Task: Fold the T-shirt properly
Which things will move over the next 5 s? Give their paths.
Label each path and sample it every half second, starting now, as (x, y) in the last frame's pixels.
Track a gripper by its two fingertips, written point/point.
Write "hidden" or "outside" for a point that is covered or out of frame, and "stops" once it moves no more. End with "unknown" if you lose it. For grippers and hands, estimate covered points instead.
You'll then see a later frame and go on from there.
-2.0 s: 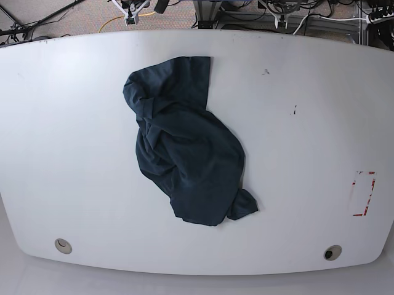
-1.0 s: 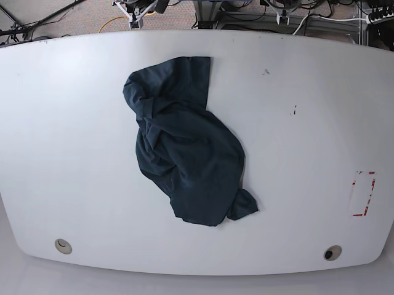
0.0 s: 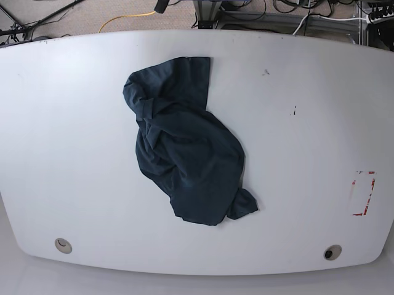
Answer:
robot's left gripper: (308, 2)/outside (319, 6)/(301, 2) (342, 26)/(322, 22) (341, 28)/(320, 28) (344, 34)/(316, 33) (347, 53)/(319, 51) (345, 56)/(318, 54) (345, 62)/(317, 60) (345, 53)/(318, 51) (345, 57)/(318, 56) (345, 57)/(318, 57)
robot's right gripper: outside outside (126, 9)/(120, 9) (128, 64)/(121, 65) (144, 95)/(123, 103) (142, 112)/(120, 123) (151, 103)/(130, 116) (170, 91)/(151, 106) (184, 64)/(170, 79) (177, 75)/(163, 91) (165, 65)/(152, 82)

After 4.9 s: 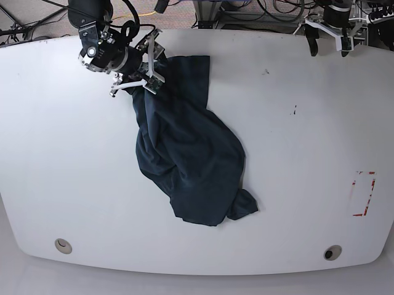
dark blue T-shirt: (188, 142) (187, 142) (187, 142) (187, 143) (187, 146) (176, 172) (166, 198) (157, 218) (155, 217) (154, 215) (158, 213)
robot's left gripper: (345, 57)/(318, 56) (345, 57)/(318, 56) (345, 57)/(318, 57) (345, 57)/(318, 57) (342, 71)/(316, 71) (339, 100)/(310, 99) (334, 143)/(305, 143) (288, 177)/(261, 174) (251, 186)/(225, 179) (230, 182)/(225, 181) (258, 189)/(257, 189)
robot's right gripper: (166, 66)/(153, 83) (166, 68)/(152, 84) (156, 74)/(149, 83) (152, 86)/(150, 87) (135, 155)/(134, 155) (114, 232)/(112, 233) (102, 294)/(100, 294) outside outside outside (57, 284)/(55, 284)

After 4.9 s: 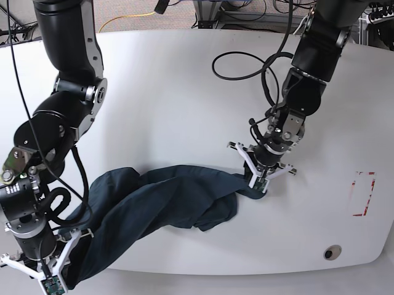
dark blue T-shirt: (150, 210) (188, 224) (225, 238) (211, 229) (205, 170) (215, 142) (215, 135) (215, 135) (215, 135) (216, 134) (215, 127)
robot's left gripper: (247, 188)/(246, 188) (307, 209)/(306, 209) (368, 263)/(367, 263) (367, 244)/(366, 244) (355, 164)/(354, 163) (348, 103)/(347, 103) (343, 90)/(342, 90) (342, 88)/(341, 87) (343, 87)/(342, 87) (342, 88)/(341, 87) (344, 96)/(343, 95)
robot's right gripper: (65, 286)/(63, 287) outside outside (37, 272)/(36, 272) (62, 184)/(60, 184) (78, 122)/(77, 122) (89, 121)/(65, 123) (142, 154)/(119, 165) (145, 156)/(125, 166) (145, 160)/(140, 162) (117, 149)/(116, 150)

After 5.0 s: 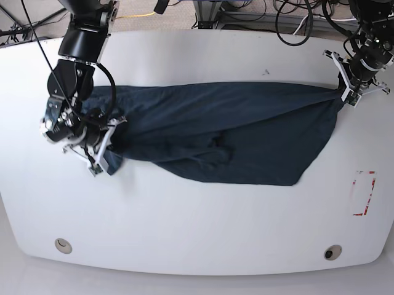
dark blue T-shirt: (215, 127) (214, 109) (211, 109) (211, 109) (211, 109) (211, 109) (211, 108) (209, 108) (208, 153) (206, 198) (207, 245)
robot's left gripper: (344, 96)/(343, 95) (344, 98)/(343, 97) (341, 98)/(340, 98) (341, 98)/(340, 98) (341, 98)/(340, 98) (341, 98)/(340, 98) (341, 98)/(340, 97) (342, 103)/(341, 103) (342, 158)/(341, 157) (340, 229)/(339, 229) outside
robot's right gripper: (117, 149)/(116, 150) (111, 114)/(109, 116) (132, 104)/(121, 110) (125, 115)/(103, 125) (126, 105)/(109, 112) (119, 103)/(115, 105) (121, 100)/(114, 103) (109, 101)/(108, 101) (87, 131)/(85, 131) (67, 200)/(66, 201) (47, 294)/(46, 294)

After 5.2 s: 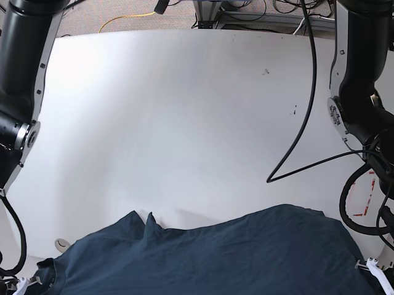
dark blue T-shirt: (212, 265) (212, 232) (188, 178) (197, 149) (193, 150) (188, 151) (184, 152) (183, 152) (182, 152) (182, 151) (185, 144)
robot's left gripper: outside (355, 279)/(354, 278) (337, 166)/(336, 165) (325, 98)/(324, 98) (331, 137)/(330, 137) (314, 151)/(313, 150) (323, 161)/(315, 154) (346, 177)/(330, 164) (318, 155)/(301, 142) (312, 140)/(296, 128) (325, 124)/(308, 113)
robot's right gripper: outside (47, 237)/(46, 238) (70, 158)/(69, 158) (79, 112)/(78, 113) (80, 112)/(79, 112) (78, 112)/(77, 113) (78, 110)/(77, 110) (80, 113)/(64, 114) (78, 121)/(56, 122) (102, 112)/(89, 113) (90, 110)/(77, 110)

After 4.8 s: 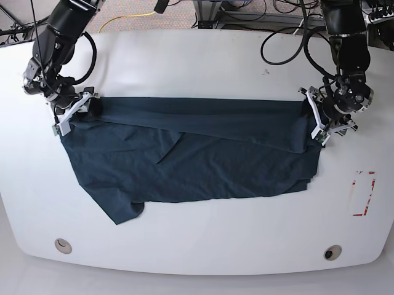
dark blue T-shirt: (184, 149) (187, 137) (187, 129) (187, 120) (187, 120) (187, 120) (188, 120) stops
robot's left gripper: (321, 133)/(304, 122) (329, 106)/(312, 95) (371, 98)/(351, 89) (354, 122)/(333, 117) (338, 112)/(318, 106) (335, 97)/(319, 92) (331, 104)/(329, 103) (346, 108)/(339, 106) (333, 110)/(318, 104) (325, 109)/(318, 106) (326, 108)/(325, 107)
robot's right gripper: (98, 114)/(85, 113) (87, 104)/(74, 105) (84, 91)/(70, 93) (90, 90)/(76, 93) (91, 90)/(77, 92) (91, 90)/(77, 92) (95, 90)/(80, 92) stops

